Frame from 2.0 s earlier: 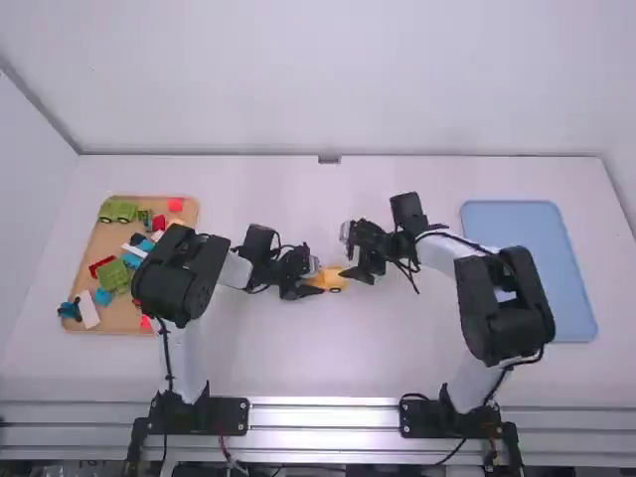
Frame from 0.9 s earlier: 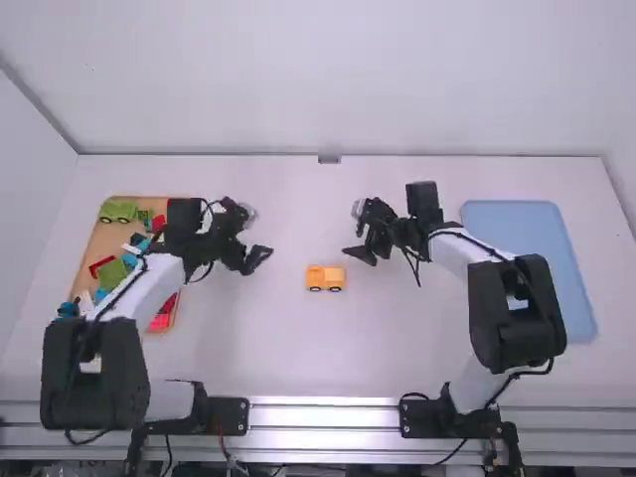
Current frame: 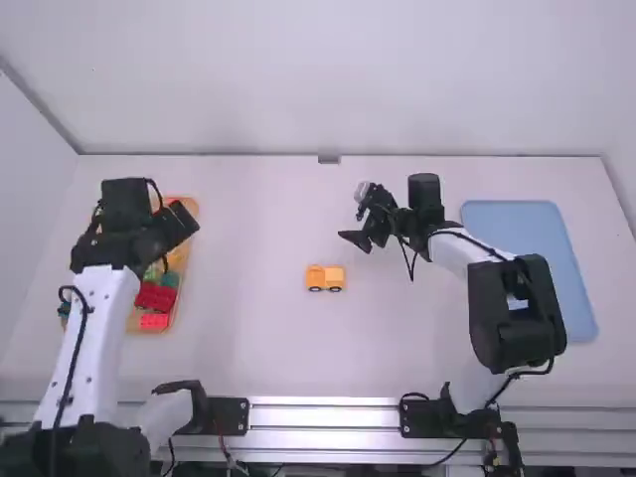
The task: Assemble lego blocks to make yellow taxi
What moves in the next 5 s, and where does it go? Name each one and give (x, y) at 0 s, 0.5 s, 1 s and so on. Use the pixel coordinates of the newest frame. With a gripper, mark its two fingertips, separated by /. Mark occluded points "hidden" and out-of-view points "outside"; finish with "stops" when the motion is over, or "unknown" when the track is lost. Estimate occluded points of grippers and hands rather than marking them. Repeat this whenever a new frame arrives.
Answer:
robot's left gripper: (150, 249)/(187, 221) (151, 216)/(189, 192) (144, 227)/(174, 201) (160, 234)/(187, 208) (169, 231)/(186, 213) (175, 231)/(190, 215) (173, 234)/(186, 219) (176, 228)/(182, 220) (166, 229)/(172, 220) (224, 236)/(230, 227) (268, 266)/(273, 257)

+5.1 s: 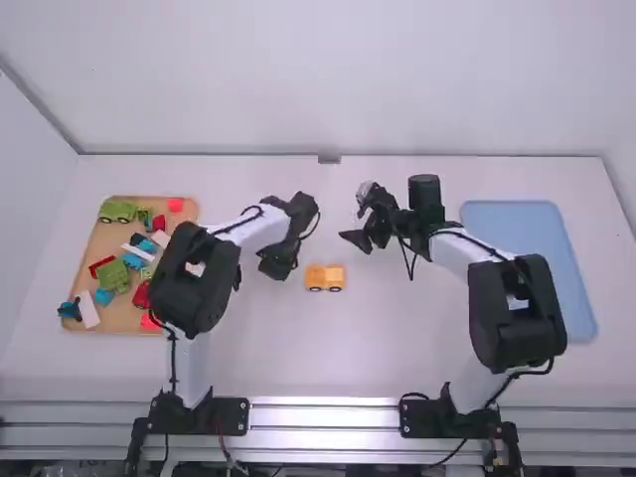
robot's left gripper: (273, 274)/(278, 264) (281, 280)/(284, 270) (284, 285)/(286, 269) (279, 294)/(282, 258) (244, 233)/(276, 215) (237, 183)/(276, 203) (244, 192)/(263, 224) (256, 221)/(266, 258) (276, 243)/(279, 280) (283, 253)/(278, 290) (283, 249)/(283, 286)

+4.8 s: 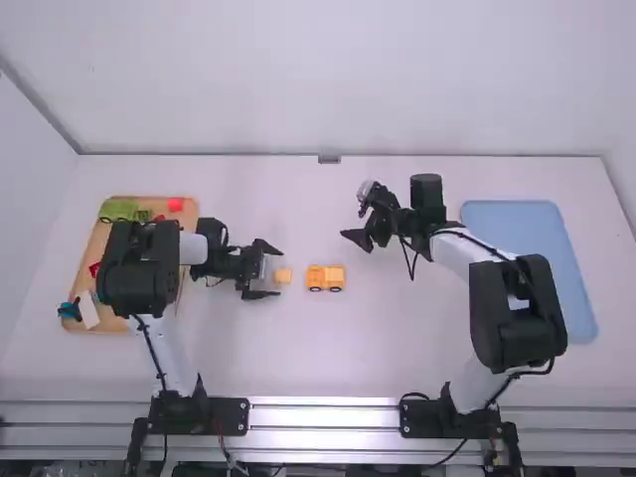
small yellow lego brick: (282, 275) (282, 275) (282, 275) (282, 275) (282, 273) (282, 271) (285, 270) (298, 273) (312, 275) stops
robot's left gripper: (285, 255)/(281, 293) (282, 247)/(284, 281) (288, 257)/(286, 290) (288, 269)/(286, 289) (285, 266)/(283, 280) (284, 273)/(283, 282) (289, 268)/(287, 278) (311, 266)/(309, 276) (317, 272)/(317, 282) stops
robot's right gripper: (342, 232)/(358, 199) (342, 232)/(358, 199) (342, 232)/(358, 200) (342, 233)/(358, 201) (342, 233)/(358, 201) (342, 233)/(358, 200) (342, 235)/(358, 203) (344, 270)/(351, 234) (334, 287)/(339, 250) (330, 291)/(333, 255) (329, 290)/(330, 266)

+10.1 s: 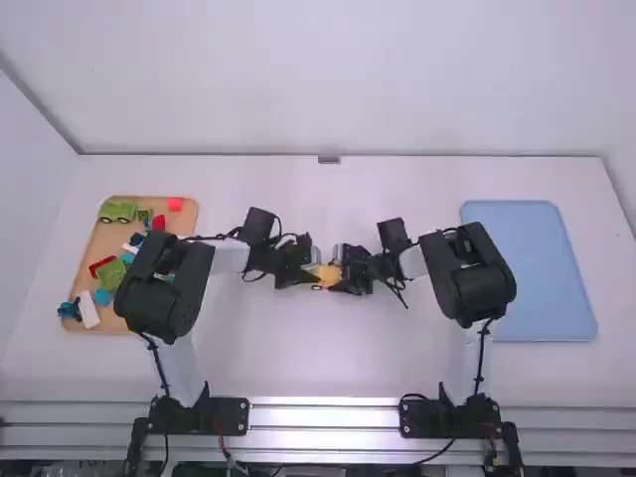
robot's left gripper: (318, 269)/(319, 279) (319, 268)/(319, 278) (318, 261)/(319, 283) (319, 266)/(319, 266) (320, 271)/(320, 271) (319, 273)/(319, 273) (321, 265)/(321, 265) (302, 209)/(312, 242) (250, 204)/(273, 215) (196, 233)/(233, 224) (114, 257)/(157, 235)
robot's right gripper: (329, 287)/(329, 267) (329, 286)/(329, 267) (328, 287)/(328, 267) (328, 288)/(328, 268) (328, 288)/(328, 268) (328, 288)/(328, 268) (328, 288)/(328, 268) (329, 292)/(330, 264) (342, 286)/(346, 251) (344, 258)/(354, 223) (338, 255)/(349, 220)

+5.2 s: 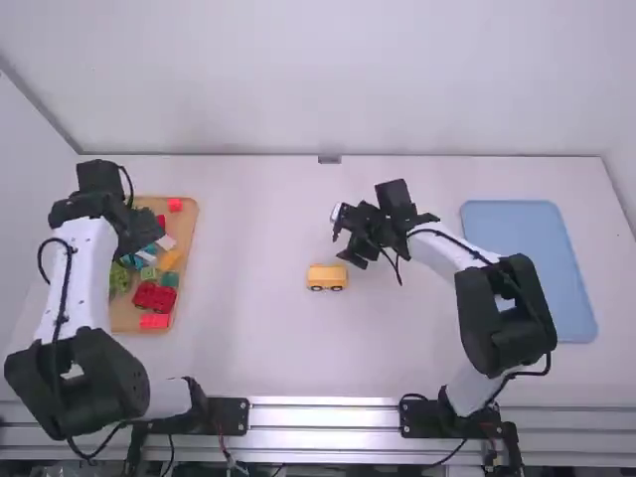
long yellow lego brick: (169, 260) (169, 260) (169, 260) (169, 260) hidden hidden hidden hidden (279, 270) (280, 272) (281, 275)
robot's left gripper: (107, 262)/(149, 236) (117, 229)/(162, 218) (139, 232)/(167, 239) (157, 251)/(170, 258) (162, 256)/(174, 262) (167, 258)/(177, 263) (167, 250)/(176, 254) (251, 244)/(255, 254) (279, 269)/(279, 279) (282, 268)/(282, 278) (281, 265)/(282, 286)

